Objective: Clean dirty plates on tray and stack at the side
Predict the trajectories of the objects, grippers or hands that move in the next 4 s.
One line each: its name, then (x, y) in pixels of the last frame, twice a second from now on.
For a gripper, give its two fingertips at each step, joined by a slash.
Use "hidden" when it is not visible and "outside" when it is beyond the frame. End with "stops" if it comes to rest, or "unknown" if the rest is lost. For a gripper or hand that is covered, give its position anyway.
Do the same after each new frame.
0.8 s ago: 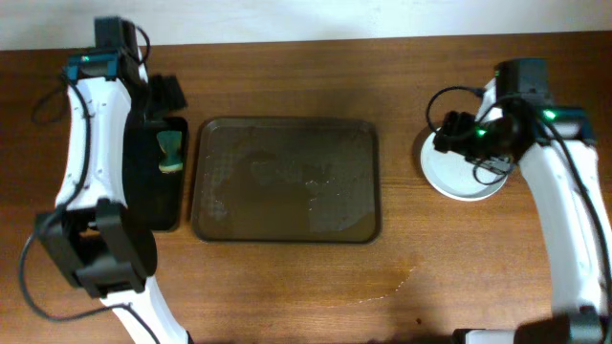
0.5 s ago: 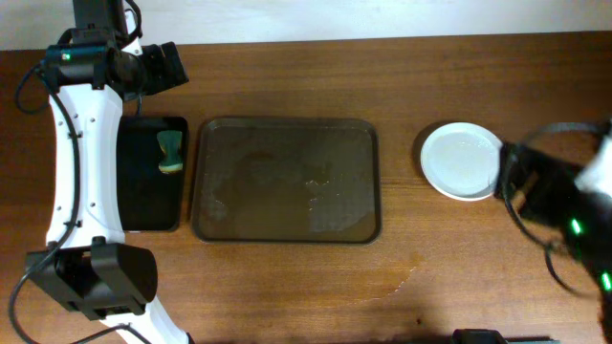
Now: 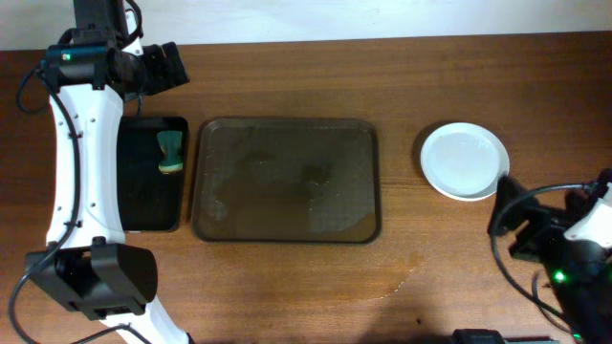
robot's left gripper: (132, 84)/(181, 66) (132, 85)/(181, 67) (132, 85)/(181, 67) (132, 85)/(181, 67) (102, 139)/(160, 124) (125, 216)/(178, 203) (142, 218)/(198, 219) stops
robot's right gripper: (501, 174)/(564, 187) (457, 194)/(509, 194) (441, 205)/(487, 207) stops

